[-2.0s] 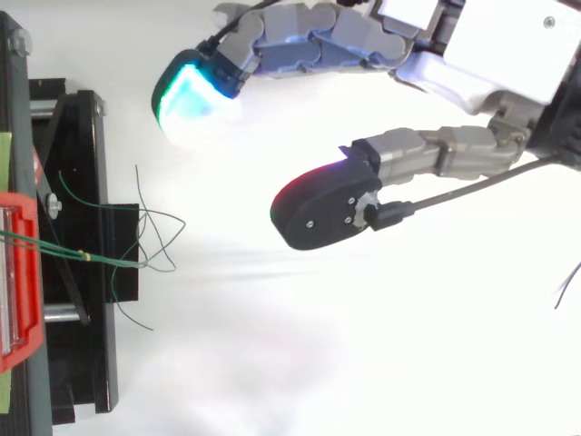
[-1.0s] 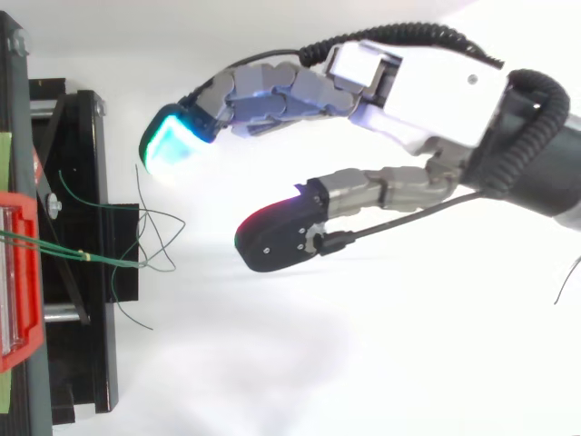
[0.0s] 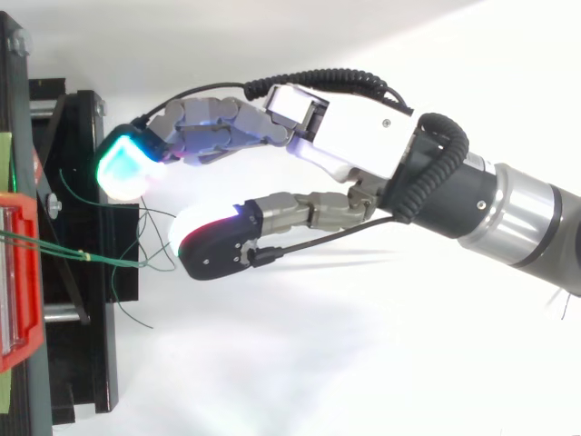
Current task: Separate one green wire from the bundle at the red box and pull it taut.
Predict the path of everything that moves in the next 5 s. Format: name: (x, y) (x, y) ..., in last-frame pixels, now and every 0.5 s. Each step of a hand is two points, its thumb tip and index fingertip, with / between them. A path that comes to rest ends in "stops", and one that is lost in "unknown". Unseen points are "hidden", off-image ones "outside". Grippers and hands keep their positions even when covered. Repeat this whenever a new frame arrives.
green wire: (98, 258) (98, 258) (99, 268) (102, 284) (109, 307) (111, 315) (112, 332) (118, 321) (130, 294) (136, 286) (136, 283)
green wire: (96, 257) (96, 257) (97, 267) (98, 283) (103, 307) (105, 314) (108, 344) (114, 351) (123, 325) (126, 310) (125, 305)
green wire with yellow tag: (93, 259) (93, 259) (92, 267) (91, 281) (98, 306) (96, 337) (97, 374) (102, 380) (108, 341) (105, 313) (96, 295)
robot hand with glowing fingertips: (177, 248)/(120, 193) (162, 301)/(104, 234) (154, 337)/(92, 265) (150, 362)/(82, 292) (157, 354)/(102, 295) (129, 385)/(73, 326) (136, 417)/(98, 377) (149, 406)/(128, 383) (159, 354)/(149, 345) (158, 344)/(149, 337) (148, 338)/(142, 331)

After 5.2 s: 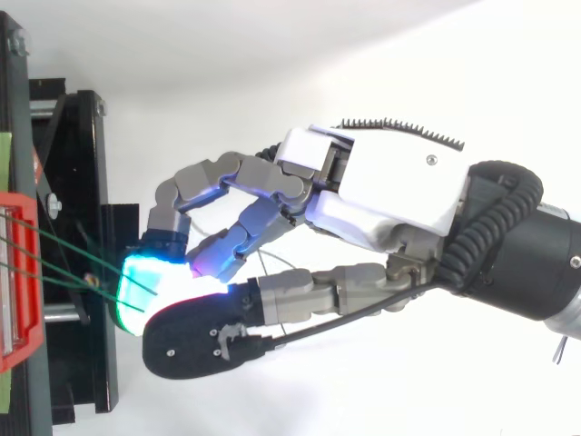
green wire: (136, 282) (133, 276) (133, 275) (135, 276) (138, 273) (144, 255) (148, 240) (150, 235) (152, 238) (153, 239) (155, 224)
green wire: (124, 303) (123, 302) (123, 308) (123, 311) (126, 308) (131, 289) (135, 274) (136, 271) (138, 272) (141, 271) (147, 262)
robot hand with glowing fingertips: (144, 335)/(139, 328) (149, 343)/(142, 327) (149, 340)/(143, 327) (155, 352)/(144, 328) (168, 372)/(148, 325) (168, 311)/(163, 306) (163, 261)/(172, 288) (156, 257)/(167, 278) (154, 260)/(166, 275) (153, 261)/(167, 271) (158, 247)/(172, 259)

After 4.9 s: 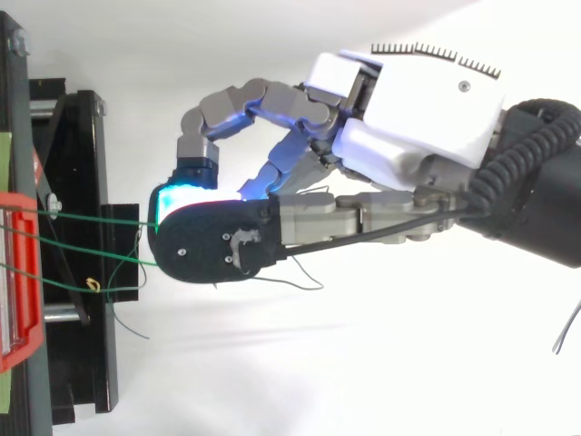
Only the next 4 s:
green wire: (154, 224) (159, 224) (157, 233) (156, 243) (154, 251) stops
green wire: (147, 263) (145, 262) (121, 275) (101, 286) stops
green wire with yellow tag: (96, 291) (96, 288) (95, 297) (94, 304) stops
robot hand with glowing fingertips: (156, 246)/(171, 260) (163, 249)/(175, 253) (165, 258)/(173, 259) (167, 268)/(170, 267) (172, 275)/(167, 277) stops

